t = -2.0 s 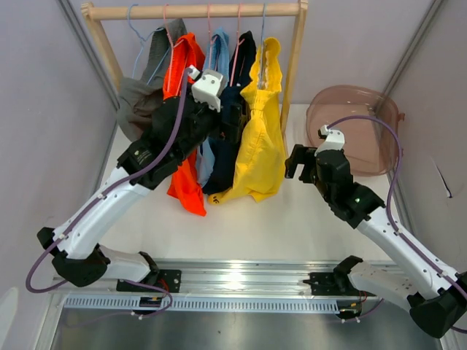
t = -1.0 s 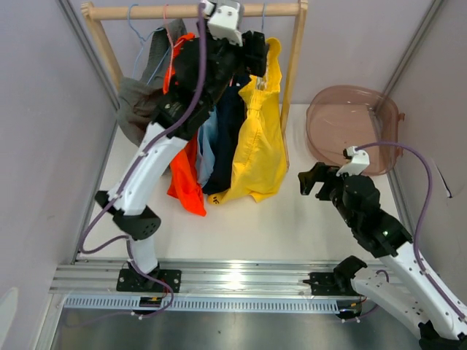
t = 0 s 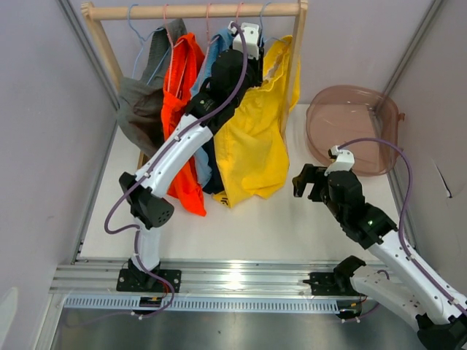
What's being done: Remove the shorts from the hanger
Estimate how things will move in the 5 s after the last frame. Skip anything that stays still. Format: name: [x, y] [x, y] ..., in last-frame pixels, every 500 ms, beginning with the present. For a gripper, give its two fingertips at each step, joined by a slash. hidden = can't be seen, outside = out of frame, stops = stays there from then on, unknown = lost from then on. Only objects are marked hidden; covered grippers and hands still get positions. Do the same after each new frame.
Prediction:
yellow shorts: [257, 133] [248, 133] [233, 139] [218, 143] [201, 155] [189, 176] [185, 182] [184, 183] [194, 177] [203, 181] [241, 195]
blue wire hanger: [264, 51] [258, 54] [242, 61] [221, 69] [207, 90] [208, 125] [209, 137] [210, 139] [214, 131] [217, 140] [250, 202]
robot's left gripper: [252, 61]/[262, 63] [244, 57]/[255, 59] [230, 33]/[242, 35] [215, 44]/[228, 46] [182, 89]/[194, 95] [184, 118]/[194, 126] [188, 120]/[197, 127] [186, 118]/[196, 126] [184, 119]/[194, 126] [183, 126]/[192, 133] [168, 124]/[168, 124]
robot's right gripper: [294, 179]/[320, 181] [292, 181]/[318, 182] [290, 182]/[315, 183] [289, 182]/[314, 182] [274, 162]/[299, 157] [266, 152]/[290, 142] [255, 155]/[274, 143] [258, 158]/[258, 158] [289, 139]/[289, 139] [295, 132]/[295, 132] [306, 136]/[306, 136]

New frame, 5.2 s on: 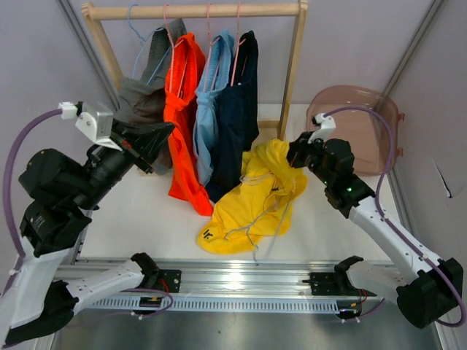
yellow shorts: [255, 200] [260, 196] [267, 190] [268, 188] [272, 187] [280, 176] [304, 132] [341, 90] [331, 122] [330, 125] [333, 125]
blue wire hanger: [263, 225] [272, 244] [272, 246] [273, 246] [274, 249] [274, 238] [265, 205] [254, 216] [256, 215] [259, 210] [258, 203]
robot's left gripper: [176, 123]/[176, 123] [231, 179]/[248, 192] [244, 233]/[259, 248] [250, 243]/[266, 258] [256, 248]/[266, 256] [257, 244]/[257, 244] [240, 211]/[240, 211] [227, 222]/[227, 222] [230, 221]/[230, 221] [237, 208]/[237, 208] [234, 196]/[234, 196]
robot's right gripper: [284, 144]/[284, 144] [291, 130]/[291, 130] [320, 125]/[320, 125] [317, 126]/[317, 126] [317, 129]/[317, 129] [316, 128]/[316, 128] [348, 55]/[348, 55] outside [356, 89]/[381, 97] [322, 71]/[355, 73] [254, 144]/[274, 136]

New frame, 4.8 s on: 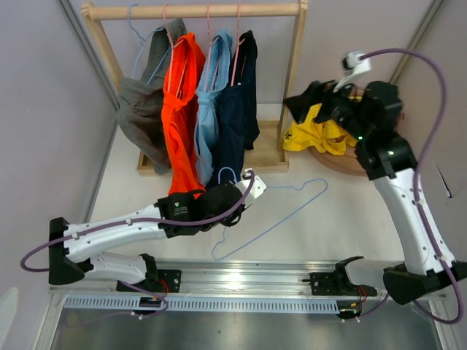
blue wire hanger: [260, 210] [254, 194] [254, 208] [257, 195] [260, 181] [264, 167] [304, 130] [345, 126] [341, 114] [302, 99] [284, 63]
navy shorts: [234, 119] [234, 119] [234, 119] [234, 119] [234, 119] [234, 119] [250, 117] [258, 116] [255, 124] [245, 134] [243, 137]
pink wire hanger: [238, 48] [238, 48] [238, 48] [238, 48] [238, 48] [238, 48] [245, 52] [247, 57] [242, 56] [235, 50] [235, 45]
robot's left gripper: [238, 203]/[238, 203] [228, 186]/[228, 186] [234, 198]/[234, 198] [238, 192]/[238, 192] [240, 189]/[240, 189] [214, 159]/[236, 184] [161, 153]/[191, 173] [176, 164]/[203, 184] [182, 165]/[209, 185] [186, 165]/[212, 186] [185, 167]/[211, 188]
robot's right gripper: [285, 100]/[310, 92] [246, 164]/[265, 155] [255, 167]/[274, 157] [268, 194]/[281, 185] [272, 204]/[272, 204] [271, 177]/[271, 177] [311, 128]/[311, 128] [342, 130]/[342, 130] [381, 152]/[381, 152] [301, 110]/[301, 110] [286, 74]/[286, 74]

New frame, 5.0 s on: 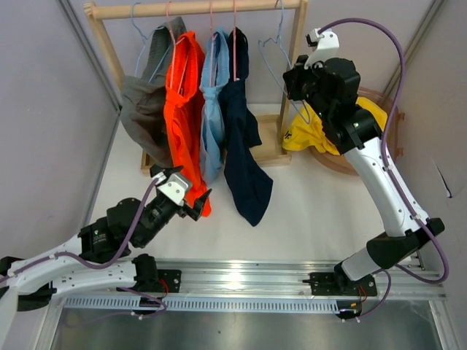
blue wire hanger: [284, 62] [285, 45] [282, 52] [278, 50] [277, 54] [279, 53] [275, 54] [271, 55] [276, 55] [277, 55] [273, 55]
navy shorts: [243, 137] [244, 133] [244, 133] [244, 133] [244, 133] [244, 133] [242, 131] stops
robot's left gripper: [185, 167]/[211, 188] [187, 168]/[213, 189] [188, 168]/[213, 189] [198, 130]/[228, 148] [220, 54]/[251, 64] [241, 60]/[265, 66] [231, 60]/[251, 63] [224, 64]/[253, 68] [211, 57]/[243, 62] [221, 62]/[251, 68] [233, 70]/[249, 73]
robot's right gripper: [286, 74]/[286, 74] [288, 53]/[288, 53] [276, 70]/[281, 70] [289, 98]/[321, 97] [313, 132]/[343, 132] [316, 145]/[345, 145] [311, 147]/[340, 146] [308, 148]/[337, 148] [305, 153]/[334, 152] stops

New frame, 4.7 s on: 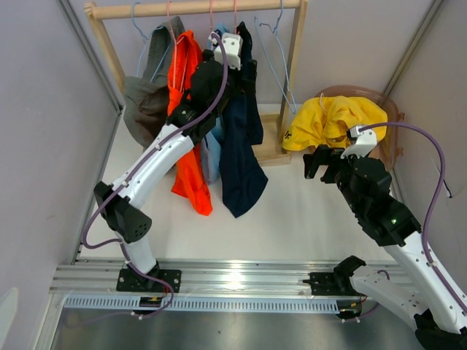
navy shorts: [242, 130] [241, 127] [236, 121] [218, 128] [215, 164] [214, 192] [211, 201] [217, 197] [226, 194] [225, 195] [219, 199]
pink wire hanger: [236, 45] [238, 45] [234, 42] [210, 60] [215, 115] [224, 147] [218, 154] [214, 153] [211, 146] [206, 137] [219, 127]
robot's left gripper: [227, 67]/[255, 73] [236, 70]/[236, 70] [230, 63]/[230, 63] [200, 71]/[200, 71] [203, 141]/[203, 141] [203, 171]/[203, 171] [191, 178]/[191, 178] [187, 176]/[187, 176] [180, 173]/[180, 173] [175, 165]/[175, 165] [185, 154]/[185, 154]
robot's right gripper: [305, 155]/[334, 155] [305, 156]/[333, 155] [302, 157]/[330, 156] [298, 157]/[325, 156] [274, 159]/[298, 146] [269, 156]/[292, 140] [271, 150]/[288, 136] [294, 140]/[294, 140] [315, 139]/[316, 139] [317, 139]/[317, 139] [263, 169]/[264, 169]

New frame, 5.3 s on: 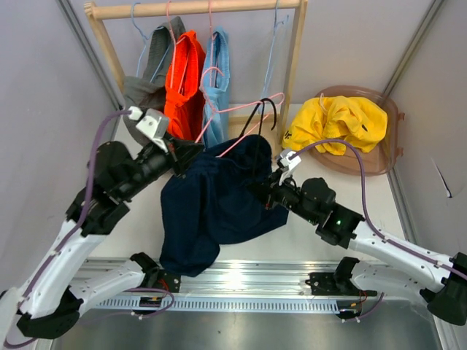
navy shorts: [216, 202] [207, 188] [190, 186] [186, 188] [200, 223] [206, 226] [308, 150] [353, 110] [343, 131] stops
pink wire hanger: [226, 122] [215, 76] [193, 49] [172, 38] [97, 46] [137, 65] [171, 142] [186, 167] [203, 152] [224, 98] [248, 57]
robot's left gripper: [202, 144]/[202, 144] [200, 109]/[200, 109] [174, 94]/[174, 94] [169, 70]/[169, 70] outside [104, 22]/[104, 22] [166, 131]/[166, 131] [184, 154]/[184, 154] [209, 142]/[209, 142] [228, 76]/[228, 76] [247, 29]/[247, 29]
robot's right gripper: [248, 185]/[248, 185] [214, 235]/[225, 215] [218, 228]/[218, 228] [221, 241]/[221, 241] [244, 249]/[244, 249] [252, 215]/[252, 215] [338, 67]/[338, 67] outside [349, 103]/[372, 113] [329, 134]/[355, 140] [317, 161]/[342, 164]

